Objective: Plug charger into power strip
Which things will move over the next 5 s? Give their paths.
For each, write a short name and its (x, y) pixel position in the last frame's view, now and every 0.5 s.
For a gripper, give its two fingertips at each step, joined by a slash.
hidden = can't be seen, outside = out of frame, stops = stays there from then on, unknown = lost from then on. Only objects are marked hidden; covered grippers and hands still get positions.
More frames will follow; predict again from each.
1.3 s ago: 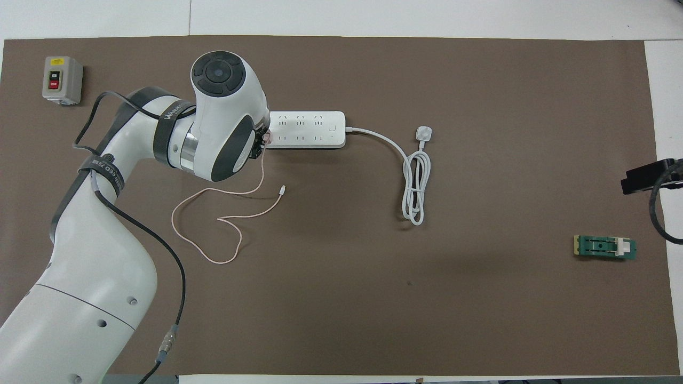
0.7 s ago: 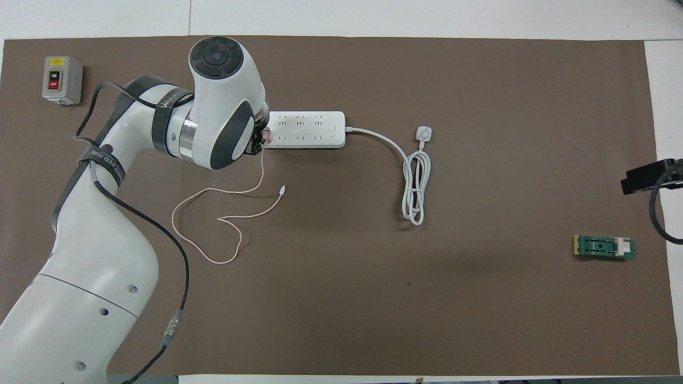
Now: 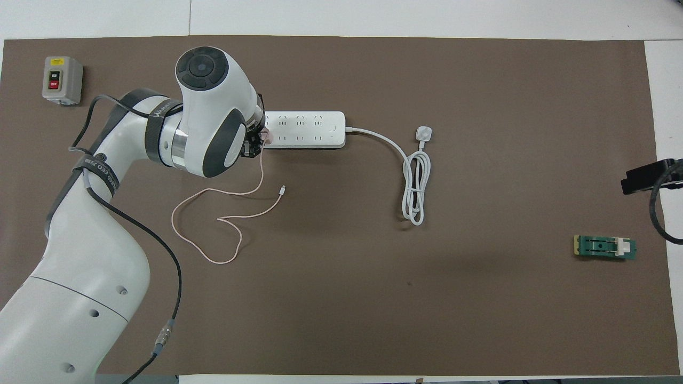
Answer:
robot's left gripper: (261, 129)/(259, 142) (261, 130)/(259, 142) (260, 128)/(258, 142) (246, 98)/(241, 136) (193, 97)/(172, 135) (126, 100)/(90, 132) (72, 114)/(24, 143) (76, 145)/(27, 174) (105, 142)/(56, 167) (111, 150)/(59, 170) (91, 198)/(31, 205)

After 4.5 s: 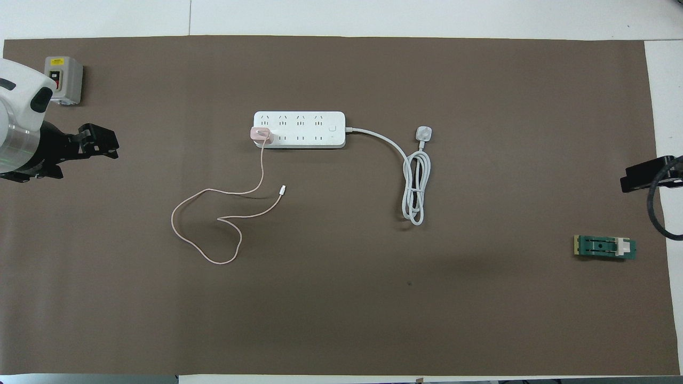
robot's left gripper: (110, 151)/(59, 170) (91, 199)/(30, 206) (87, 207)/(25, 211) (106, 199)/(48, 203) (104, 184)/(46, 189) (101, 188)/(42, 192) (98, 192)/(39, 195) (97, 192)/(36, 196) stops

